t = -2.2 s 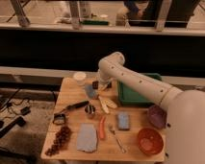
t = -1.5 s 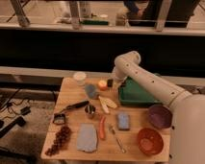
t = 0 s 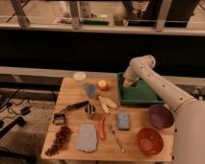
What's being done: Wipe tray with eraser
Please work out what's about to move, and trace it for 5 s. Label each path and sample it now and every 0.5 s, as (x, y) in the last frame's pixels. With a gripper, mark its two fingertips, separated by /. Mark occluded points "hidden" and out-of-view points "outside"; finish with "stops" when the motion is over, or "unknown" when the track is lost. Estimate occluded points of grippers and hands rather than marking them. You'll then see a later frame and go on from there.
black eraser: (130, 82) (130, 81) (131, 85) (130, 85) (127, 84) (127, 87) (127, 88) (128, 91) (129, 93) (135, 93) (141, 93)
robot's right gripper: (124, 83)/(124, 78) (125, 82)/(125, 77) (128, 85)/(128, 81) (126, 86)/(127, 82) (123, 83)/(123, 79) (123, 85)/(124, 81) (123, 88)/(124, 84) (124, 90)/(124, 86) (126, 92)/(127, 88) (132, 93)/(133, 89) (137, 92)/(139, 88)

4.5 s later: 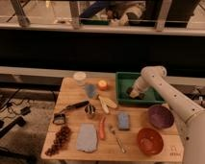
black eraser: (135, 93) (141, 93) (146, 92) (147, 91) (145, 85) (138, 84) (132, 84) (130, 87) (129, 91) (135, 92) (141, 92)
robot's right gripper: (132, 93)/(133, 89) (137, 92)/(139, 88) (142, 92)/(144, 88) (144, 90)/(145, 87) (142, 85)/(143, 82) (136, 83)/(137, 79) (128, 84)/(129, 80) (125, 87)/(126, 83) (125, 90)/(126, 86) (131, 92)/(133, 88) (138, 92)/(140, 88)

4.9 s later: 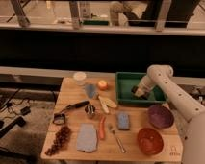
black eraser: (140, 93) (145, 92) (142, 86) (136, 84) (131, 84) (131, 88) (130, 91) (134, 91) (138, 91) (142, 90) (138, 86)
robot's right gripper: (137, 92)/(138, 88) (142, 91)/(143, 87) (139, 85)/(141, 82) (133, 83)/(135, 79) (127, 84)/(128, 80) (127, 88)/(128, 83) (126, 90)/(127, 86) (132, 92)/(133, 87) (138, 91)/(139, 87) (140, 90)/(141, 86) (135, 85)/(136, 81)

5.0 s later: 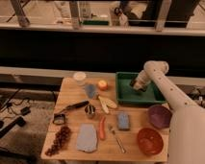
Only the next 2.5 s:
black eraser: (138, 86) (135, 85) (135, 85) (135, 85) (134, 87) (132, 91)
robot's right gripper: (135, 85)/(136, 81) (132, 85)/(133, 80) (132, 85)/(134, 80) (131, 89)/(134, 76) (130, 91)/(135, 74) (130, 91)/(135, 74)

